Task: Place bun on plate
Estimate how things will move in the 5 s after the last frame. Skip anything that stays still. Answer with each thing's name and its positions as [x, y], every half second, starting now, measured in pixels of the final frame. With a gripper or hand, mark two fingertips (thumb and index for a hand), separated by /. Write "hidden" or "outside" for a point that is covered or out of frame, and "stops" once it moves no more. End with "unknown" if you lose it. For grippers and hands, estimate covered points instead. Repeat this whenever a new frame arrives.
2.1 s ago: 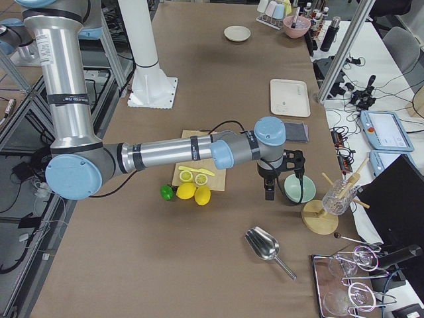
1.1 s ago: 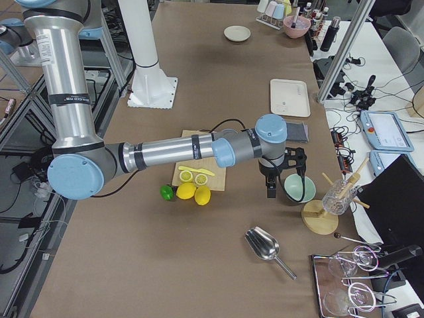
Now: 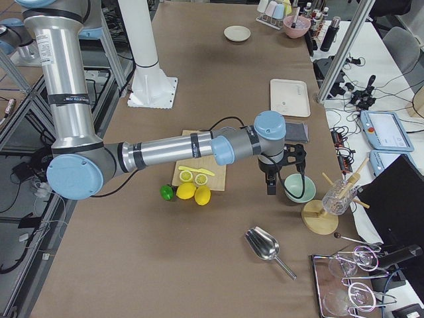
round cream plate: [237, 33] [237, 33] [237, 33] [237, 33] [237, 33] [237, 34] [238, 34] [246, 35] [254, 35] [255, 47] [247, 71]
left gripper: outside outside [242, 23]/[242, 21] [242, 26]/[242, 24] [241, 29]/[241, 27] [240, 31]/[240, 29] [242, 30]/[242, 29] [248, 30]/[248, 28] [255, 29]/[255, 28] [255, 40]/[255, 38] [246, 63]/[246, 62]
right gripper: [272, 195]/[272, 190] [272, 191]/[272, 186] [273, 186]/[273, 182] [273, 186]/[273, 181] [274, 186]/[274, 181] [274, 186]/[274, 182] [275, 186]/[275, 181] [277, 183]/[276, 178] [279, 180]/[278, 175] [281, 176]/[280, 171] [284, 171]/[284, 166]

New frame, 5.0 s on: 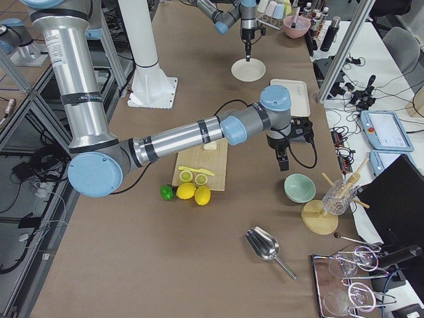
round cream plate: [248, 70] [232, 88] [230, 91] [228, 93] stops
small pale bun: [210, 145] [210, 145] [210, 145] [210, 145] [210, 145] [210, 145] [210, 145] [210, 145] [210, 145] [210, 142] [221, 122]
left gripper: [248, 62]/[248, 60] [232, 79]/[232, 77] [238, 70]/[238, 68] [247, 58]/[247, 56] [255, 47]/[255, 44] [257, 40]/[257, 38] [258, 35]/[258, 32] stops
right gripper: [284, 171]/[284, 166] [285, 172]/[284, 167] [277, 164]/[277, 159] [269, 155]/[268, 150] [260, 146]/[260, 142] [244, 145]/[244, 141] [226, 145]/[227, 141] [218, 148]/[219, 143] [214, 152]/[215, 146] [212, 145]/[214, 140] [223, 125]/[225, 120]
hand on the right: outside outside outside outside outside outside [69, 115]/[65, 119] [58, 147]/[54, 151] [41, 193]/[39, 198] [40, 193]/[39, 198] [35, 192]/[31, 196]

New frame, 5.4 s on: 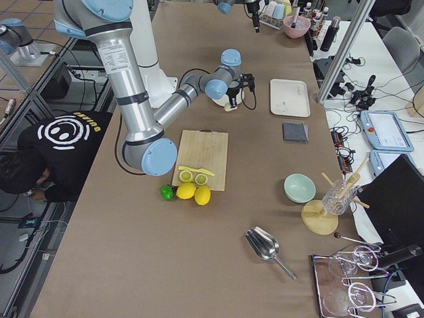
small pale bun: [231, 107] [233, 98] [236, 89] [232, 87] [231, 89] [231, 92] [231, 95] [231, 95] hidden hidden hidden
right gripper: [233, 109]/[235, 104] [236, 100]/[238, 96] [238, 92]/[240, 89] [233, 88]/[236, 85] [231, 88]/[234, 85] [230, 89]/[233, 86] [233, 91]/[236, 88] [252, 97]/[254, 94] [267, 111]/[269, 108] [279, 127]/[281, 124] [277, 145]/[279, 142]
hand on the left: outside outside [30, 215]/[28, 224] [16, 203]/[12, 212] outside outside outside [24, 189]/[21, 195] [38, 192]/[36, 199] [52, 195]/[50, 203] outside
hand on the right: [30, 191]/[25, 194] [44, 197]/[40, 203] [55, 203]/[52, 210] [40, 200]/[35, 207] [39, 196]/[34, 201] [43, 190]/[39, 194] [46, 186]/[43, 190] [49, 188]/[47, 193] [54, 200]/[55, 207] [56, 207]/[60, 215] [46, 186]/[49, 194]

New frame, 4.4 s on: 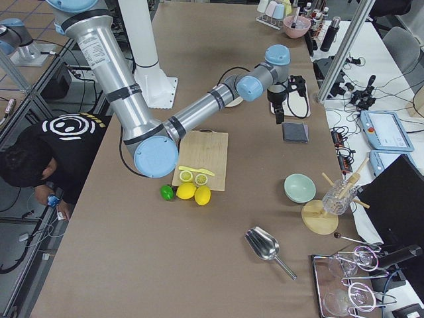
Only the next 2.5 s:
right gripper: [279, 124]/[281, 121] [277, 142]/[280, 139] [276, 160]/[278, 156] [275, 174]/[277, 171] [275, 186]/[277, 182] [274, 197]/[276, 193]
hand on the right: [58, 211]/[62, 219] [48, 190]/[51, 198] [37, 169]/[41, 176] [30, 178]/[32, 185] [26, 215]/[26, 222] [21, 251]/[19, 260]

